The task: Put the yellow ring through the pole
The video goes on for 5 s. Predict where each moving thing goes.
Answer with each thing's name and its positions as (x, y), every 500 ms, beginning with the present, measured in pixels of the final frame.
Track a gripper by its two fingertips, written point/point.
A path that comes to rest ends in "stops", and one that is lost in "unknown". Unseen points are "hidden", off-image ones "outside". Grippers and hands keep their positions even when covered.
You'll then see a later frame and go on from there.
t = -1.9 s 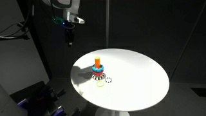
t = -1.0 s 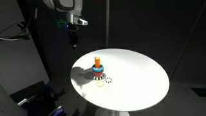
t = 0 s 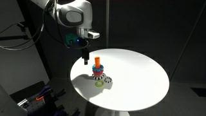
gripper: (86, 65)/(84, 59) (93, 73)/(91, 67) (96, 79)/(95, 72) (96, 82)/(95, 74) (96, 82)/(95, 75) (99, 85)/(97, 78) (101, 88)/(100, 80) (101, 90)/(100, 82) (101, 92)/(100, 83) stops

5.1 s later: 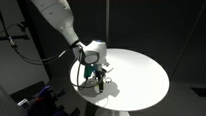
yellow ring: (100, 84) (101, 86) (102, 85) (103, 79) (103, 71) (103, 62) (102, 55) (99, 54) (97, 55) (97, 56) (97, 57)
gripper: (101, 93)/(100, 85) (101, 90)/(101, 87) (103, 88)/(103, 87) (104, 83)/(104, 81) (105, 75)/(105, 74) (105, 66)/(105, 65) (103, 58)/(103, 57) (100, 57)/(100, 56) (99, 57)/(98, 56) (98, 59)/(98, 58) (98, 60)/(98, 59)

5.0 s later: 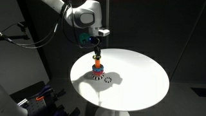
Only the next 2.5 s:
yellow ring: (97, 57) (97, 59) (98, 58) (98, 58) (98, 58) (98, 63)

